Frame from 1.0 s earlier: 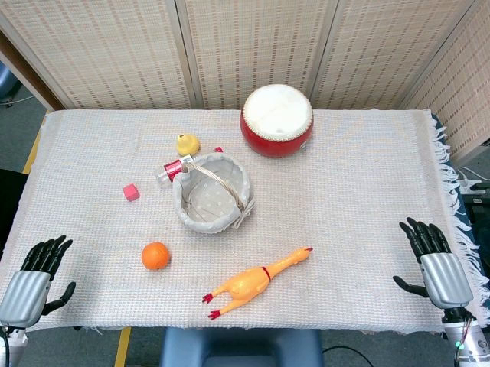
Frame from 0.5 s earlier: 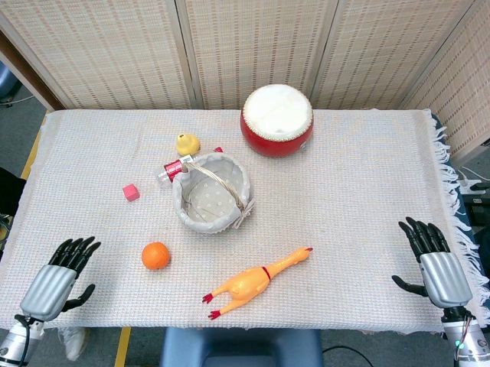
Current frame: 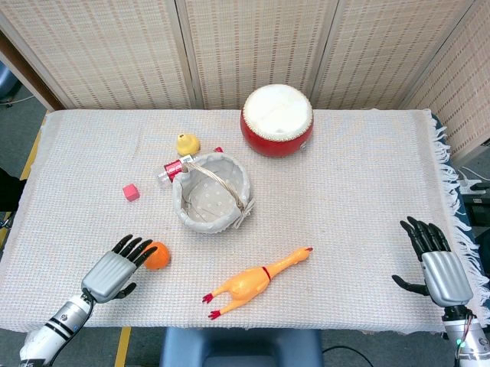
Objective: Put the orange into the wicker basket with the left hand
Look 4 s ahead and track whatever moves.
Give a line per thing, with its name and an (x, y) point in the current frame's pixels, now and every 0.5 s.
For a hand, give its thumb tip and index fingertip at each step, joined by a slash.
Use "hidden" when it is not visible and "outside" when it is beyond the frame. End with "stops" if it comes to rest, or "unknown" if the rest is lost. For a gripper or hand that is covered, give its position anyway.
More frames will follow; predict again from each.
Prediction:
orange: (155, 255) (156, 256) (159, 258) (149, 248) (160, 226) (194, 207) (205, 202) (212, 201) (211, 200)
left hand: (135, 284)/(156, 248) (144, 276)/(165, 242) (152, 277)/(171, 244) (148, 262)/(160, 236) (158, 241)/(168, 212) (192, 222)/(204, 193) (194, 219)/(207, 183) (158, 231)/(166, 191) (96, 268)/(100, 226)

